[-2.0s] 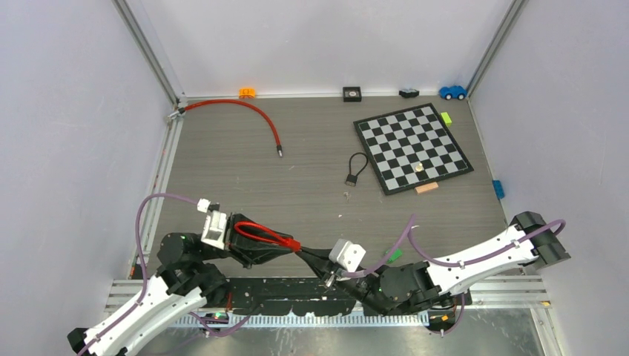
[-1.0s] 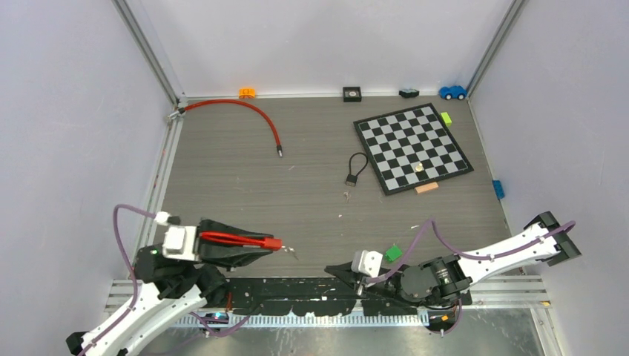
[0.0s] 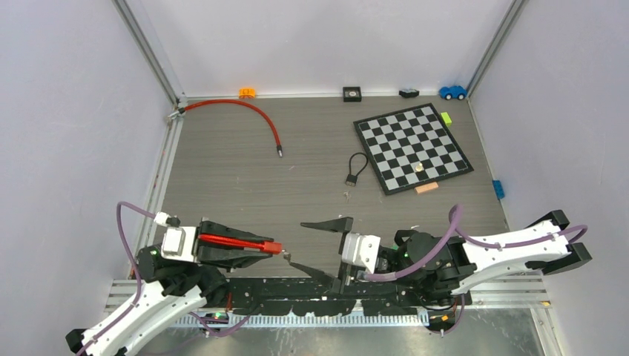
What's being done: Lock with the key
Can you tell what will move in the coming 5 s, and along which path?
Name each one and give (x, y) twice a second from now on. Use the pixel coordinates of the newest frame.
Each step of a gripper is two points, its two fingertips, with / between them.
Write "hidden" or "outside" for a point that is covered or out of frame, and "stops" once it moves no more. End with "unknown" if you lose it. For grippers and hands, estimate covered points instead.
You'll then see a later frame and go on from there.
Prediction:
red cable padlock: (242, 243) (243, 243) (246, 244) (247, 244) (249, 246) (253, 253) (261, 254) (267, 251) (265, 259) (262, 265) (252, 260)
small silver keys: (286, 255) (287, 254) (287, 253) (288, 253) (291, 256) (293, 265) (297, 267) (302, 265) (300, 274) (298, 282) (292, 274)
robot's left gripper: (272, 239)/(272, 247) (275, 240)/(274, 249) (275, 240)/(274, 248) (275, 240)/(274, 248) (278, 242)/(277, 250) (281, 251)/(279, 259) (285, 255)/(283, 263) (289, 252)/(287, 260) (290, 252)/(289, 259) (286, 269)/(283, 276) (278, 263)/(275, 271)
robot's right gripper: (290, 261)/(299, 225) (278, 262)/(281, 239) (278, 257)/(280, 242) (278, 250)/(279, 247) (284, 254)/(284, 252) (285, 269)/(285, 266) (289, 273)/(288, 270) (291, 266)/(292, 264) (295, 267)/(296, 265) (289, 293)/(289, 290) (293, 317)/(293, 316)

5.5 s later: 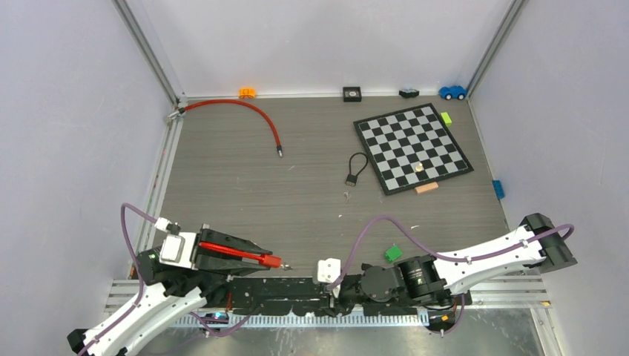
red cable padlock: (242, 255) (239, 255) (237, 256) (236, 255) (236, 256) (237, 255) (236, 255) (236, 255) (237, 255) (242, 245) (255, 243)
robot's left gripper: (271, 252)/(269, 261) (267, 252)/(265, 261) (266, 251)/(265, 260) (265, 252)/(264, 261) (265, 252)/(264, 261) (266, 251)/(265, 260) (266, 250)/(264, 259) (266, 250)/(265, 259) (266, 250)/(265, 259) (269, 236)/(265, 264) (276, 229)/(272, 262)
robot's right gripper: (303, 303)/(304, 284) (291, 269)/(295, 250) (287, 269)/(290, 254) (277, 268)/(279, 257) (274, 266)/(275, 258) (274, 262)/(275, 256) (273, 259)/(275, 250) (273, 261)/(276, 250) (274, 259)/(275, 255) (276, 259)/(276, 259) (288, 255)/(288, 255)

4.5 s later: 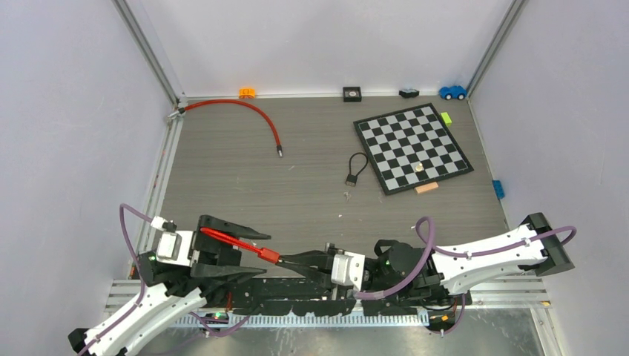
red cable padlock: (242, 245) (255, 242) (269, 240) (275, 253) (281, 267) (282, 258) (283, 247) (280, 247) (281, 244) (281, 239) (283, 238)
small silver keys: (282, 261) (295, 258) (308, 255) (309, 263) (309, 271) (306, 263) (304, 254) (304, 254) (306, 250) (307, 243) (310, 242)
robot's left gripper: (270, 234)/(265, 265) (276, 229)/(272, 263) (271, 227)/(268, 264) (262, 229)/(261, 269) (300, 239)/(290, 273) (301, 239)/(292, 271) (303, 240)/(297, 264) (304, 251)/(303, 257) (304, 246)/(303, 253) (302, 237)/(301, 244) (305, 233)/(304, 241)
robot's right gripper: (276, 258)/(276, 258) (288, 255)/(288, 255) (304, 253)/(304, 253) (305, 270)/(305, 269) (310, 272)/(310, 272) (309, 254)/(309, 254) (305, 253)/(305, 253) (304, 251)/(304, 251) (306, 249)/(306, 249) (306, 242)/(306, 242) (309, 242)/(310, 242)

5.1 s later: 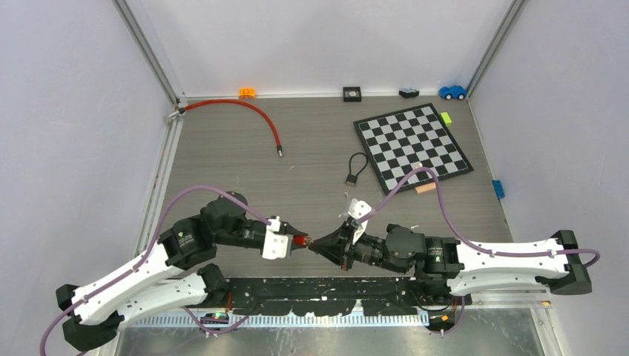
small silver keys: (311, 242) (310, 246) (305, 251) stops
robot's left gripper: (306, 235)/(305, 242) (307, 236)/(306, 243) (297, 243)/(296, 250) (297, 245)/(295, 252) (295, 246)/(294, 253) (295, 246)/(294, 253) (295, 246)/(294, 253) (295, 247)/(293, 254) (294, 246)/(293, 253) (294, 247)/(293, 254) (296, 241)/(295, 247)
robot's right gripper: (311, 243)/(311, 243) (319, 243)/(319, 243) (338, 240)/(338, 240) (307, 250)/(310, 239) (296, 253)/(297, 246) (298, 257)/(299, 249) (298, 256)/(299, 250) (300, 252)/(300, 252) (299, 259)/(300, 252) (299, 258)/(299, 253) (307, 244)/(308, 240)

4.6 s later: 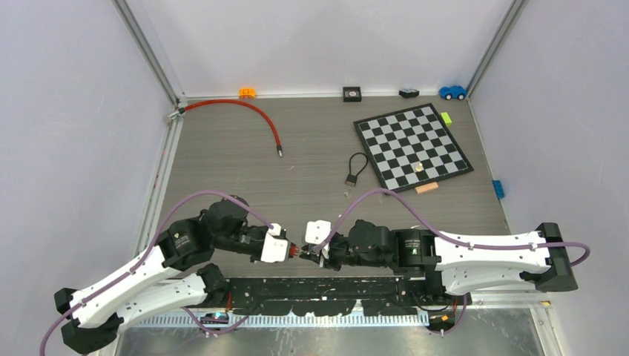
red cable padlock: (276, 247) (276, 245) (276, 243) (276, 243) (276, 245) (276, 246) (277, 243) (277, 241) (273, 242) (269, 241) (269, 231)
small silver keys: (300, 253) (300, 250) (300, 248) (301, 249) (301, 252) (301, 252) (303, 250) (303, 248) (299, 249) (296, 251) (297, 239)
robot's right gripper: (301, 254)/(302, 249) (310, 243)/(310, 239) (320, 263)/(320, 259) (303, 265)/(307, 241) (297, 260)/(302, 236) (298, 251)/(298, 251) (299, 245)/(299, 245) (307, 242)/(307, 242) (312, 241)/(312, 241) (334, 232)/(335, 228) (306, 251)/(311, 227)

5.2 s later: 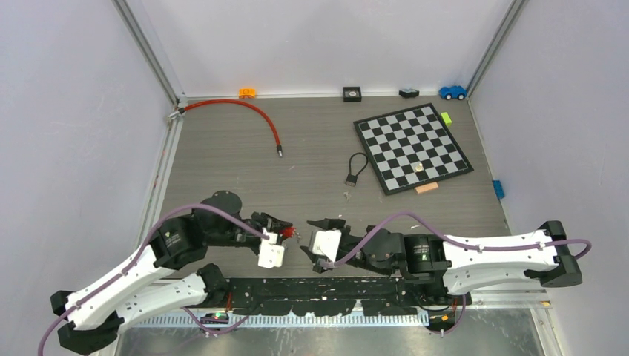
red cable padlock: (269, 227) (266, 210) (266, 206) (266, 206) (266, 206) (267, 207) (268, 208) (270, 209) (263, 213) (267, 211) (275, 204)
small silver keys: (297, 235) (297, 222) (298, 218) (298, 216) (298, 215) (299, 216) (299, 217) (302, 216) (326, 200) (337, 194) (337, 189)
robot's left gripper: (291, 226)/(290, 233) (291, 208)/(290, 214) (292, 204)/(291, 209) (291, 203)/(290, 209) (292, 204)/(291, 209) (292, 205)/(291, 210) (292, 207)/(291, 213) (293, 205)/(292, 212) (288, 210)/(287, 216) (289, 209)/(288, 216) (295, 187)/(299, 192)
robot's right gripper: (301, 245)/(306, 223) (296, 237)/(299, 218) (295, 217)/(298, 205) (296, 220)/(298, 208) (296, 219)/(298, 209) (296, 215)/(296, 212) (298, 213)/(298, 213) (301, 211)/(301, 211) (329, 196)/(329, 196) (340, 193)/(340, 193) (340, 182)/(340, 181)

